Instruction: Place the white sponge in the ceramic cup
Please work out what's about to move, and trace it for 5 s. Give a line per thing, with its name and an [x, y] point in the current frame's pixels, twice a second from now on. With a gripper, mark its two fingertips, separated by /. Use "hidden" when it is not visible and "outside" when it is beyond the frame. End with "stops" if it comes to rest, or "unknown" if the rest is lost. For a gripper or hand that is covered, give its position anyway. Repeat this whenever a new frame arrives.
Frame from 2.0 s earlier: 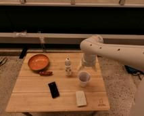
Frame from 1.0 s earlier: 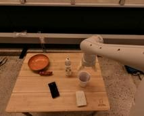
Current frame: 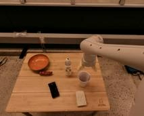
white sponge: [81, 99] [81, 99] [81, 99] [81, 99] [81, 99] [81, 99] [81, 99] [81, 99] [81, 98] [82, 94] [83, 88]
robot's right gripper: [78, 71]/[95, 70] [78, 71]/[95, 70] [78, 71]/[95, 71] [77, 80]/[94, 79] [75, 87]/[91, 85] [73, 93]/[89, 90] [72, 96]/[88, 94] [74, 97]/[87, 95] [78, 96]/[83, 96] [80, 93]/[81, 93] [81, 85]/[82, 85]

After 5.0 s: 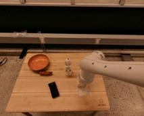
white sponge: [83, 88] [83, 81] [83, 75] [83, 70] [84, 71] [85, 72] [85, 72] stops
robot's right gripper: [81, 85]/[82, 85] [85, 74]/[86, 74] [82, 66]/[83, 66] [82, 67]/[83, 67] [83, 68]/[84, 68] [79, 68]/[89, 69] [77, 68]/[92, 69] [77, 68]/[92, 69] [77, 68]/[92, 69] [77, 67]/[92, 68] [77, 68]/[92, 70]

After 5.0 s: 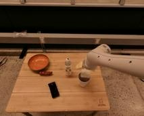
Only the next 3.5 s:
white sponge: [86, 73] [86, 73] [86, 73] [86, 73] [85, 74] [85, 76] stops
robot's right gripper: [77, 68]/[92, 70] [73, 73]/[89, 73] [71, 75]/[87, 74] [69, 75]/[85, 74] [68, 78]/[83, 76] [67, 80]/[83, 78] [67, 81]/[82, 78] [68, 77]/[84, 74]

